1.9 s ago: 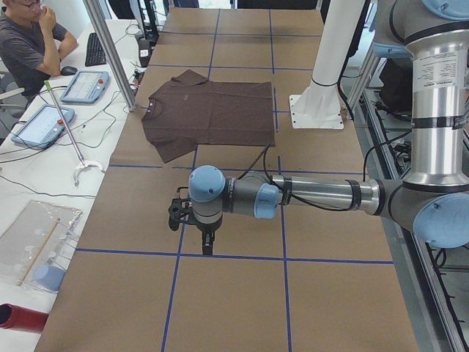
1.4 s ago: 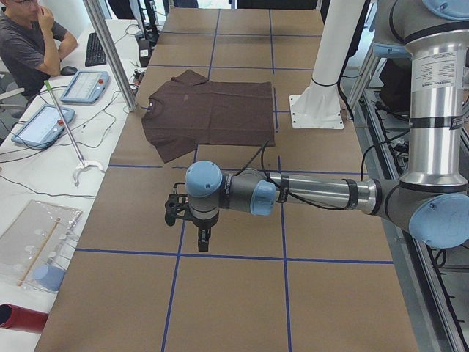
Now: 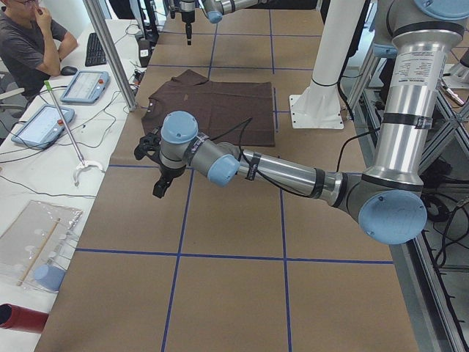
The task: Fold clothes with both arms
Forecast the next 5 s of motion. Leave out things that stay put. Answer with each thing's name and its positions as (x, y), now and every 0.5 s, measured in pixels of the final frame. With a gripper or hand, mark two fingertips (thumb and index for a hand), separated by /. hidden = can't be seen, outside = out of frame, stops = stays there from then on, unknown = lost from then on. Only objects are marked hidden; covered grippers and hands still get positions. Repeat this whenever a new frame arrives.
human hand on the left: (37, 12)/(35, 7) (36, 12)/(34, 7) (46, 15)/(46, 11) (64, 19)/(67, 16) (59, 18)/(61, 14) (44, 13)/(44, 9) (38, 12)/(38, 7) stops
robot's right gripper: (190, 45)/(190, 40) (188, 64)/(189, 58) (189, 71)/(190, 63) (190, 72)/(191, 65) (189, 73)/(190, 66) (189, 72)/(189, 69) (188, 71)/(188, 71) (189, 72)/(189, 70) (189, 74)/(190, 67) (189, 73)/(190, 68) (189, 72)/(189, 71)

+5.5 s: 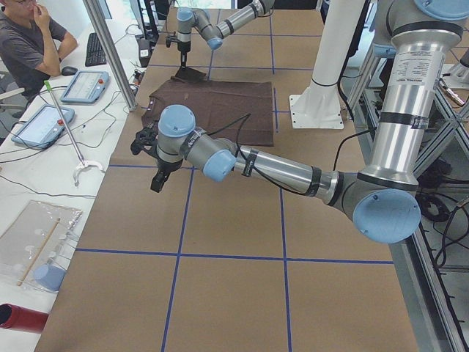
human hand on the left: (36, 10)/(35, 5) (38, 11)/(36, 6) (38, 11)/(37, 6) (38, 11)/(37, 6) (38, 12)/(37, 7) (38, 16)/(37, 10) (39, 20)/(38, 15) (44, 32)/(46, 28) (59, 56)/(64, 54) stops
robot's left gripper: (158, 188)/(172, 167) (159, 188)/(172, 167) (158, 187)/(171, 167) (158, 186)/(171, 166) (160, 164)/(170, 145) (167, 146)/(172, 129) (163, 155)/(165, 139) (166, 162)/(168, 147) (168, 164)/(170, 150) (168, 163)/(169, 153) (168, 158)/(169, 154)
robot's right gripper: (184, 71)/(184, 71) (183, 82)/(183, 82) (186, 90)/(186, 90) (186, 91)/(186, 89) (188, 88)/(188, 80) (195, 68)/(197, 59) (201, 57)/(202, 50) stops

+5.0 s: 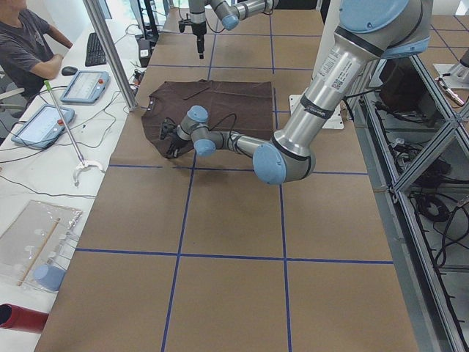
robot's left gripper: (168, 159)/(169, 154) (169, 146)/(169, 146) (168, 119)/(168, 119) (168, 116)/(168, 115) (171, 114)/(171, 110) (181, 118)/(181, 104) (199, 123)/(201, 108) (207, 121)/(209, 106) stops
robot's right gripper: (202, 59)/(203, 52) (203, 60)/(204, 53) (203, 59)/(203, 52) (203, 57)/(203, 50) (203, 58)/(204, 50) (207, 59)/(207, 52) (228, 71)/(230, 63) (258, 81)/(260, 73) (267, 85)/(269, 77) (270, 87)/(271, 80) (270, 86)/(271, 83)

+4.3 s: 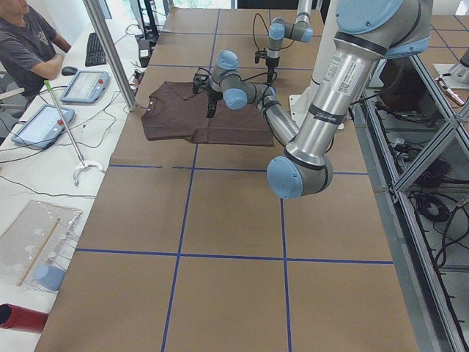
robot's left gripper: (208, 117)/(210, 102) (208, 117)/(210, 102) (208, 118)/(210, 102) (208, 118)/(210, 102) (208, 118)/(210, 102) (208, 117)/(210, 102) (208, 117)/(211, 102) (209, 118)/(211, 102) (234, 123)/(232, 108) (262, 136)/(256, 122) (273, 146)/(266, 133)

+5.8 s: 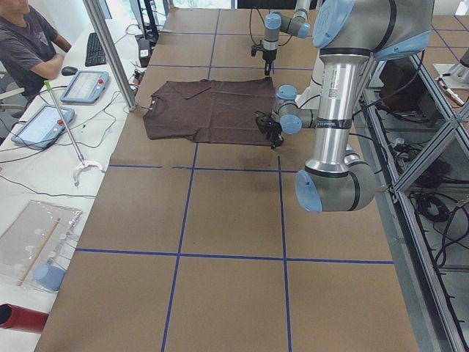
dark brown T-shirt: (210, 111) (211, 111) (211, 110) (218, 110) (230, 109) (230, 111) (228, 114) (222, 114) (215, 115) (212, 115) (211, 116)
robot's left gripper: (272, 148)/(268, 140) (271, 145)/(269, 141) (271, 139)/(271, 139) (273, 128)/(273, 128) (293, 115)/(293, 114) (303, 109)/(303, 109) (276, 113)/(276, 113) (235, 119)/(235, 119) (212, 136)/(212, 135) (202, 140)/(202, 140) (196, 141)/(195, 140)
robot's right gripper: (267, 81)/(267, 81) (267, 81)/(267, 81) (267, 81)/(267, 81) (271, 77)/(271, 77) (279, 68)/(279, 68) (282, 66)/(282, 66) (258, 67)/(258, 67) (223, 69)/(223, 69) (201, 73)/(202, 73) (192, 76)/(192, 76) (189, 77)/(189, 77)

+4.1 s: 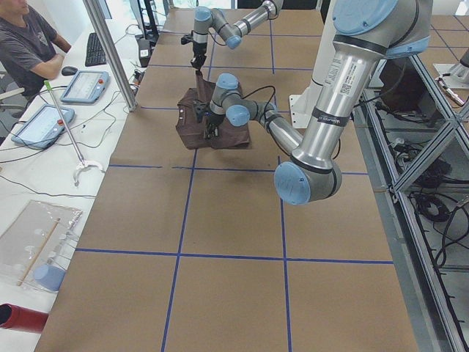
robot's left gripper: (208, 139)/(208, 138) (200, 140)/(199, 139) (194, 141)/(194, 140) (192, 139)/(192, 139) (191, 138)/(191, 138) (191, 137)/(190, 135) (191, 134)/(189, 125) (195, 132)/(191, 116) (197, 125)/(193, 109) stops
robot's right gripper: (198, 74)/(198, 74) (191, 77)/(191, 77) (189, 77)/(189, 77) (187, 76)/(187, 76) (186, 75)/(186, 75) (186, 76)/(186, 76) (185, 76)/(192, 72) (204, 71)/(210, 67) (225, 80)/(229, 74) (227, 86)/(231, 79) (227, 87)/(230, 81)

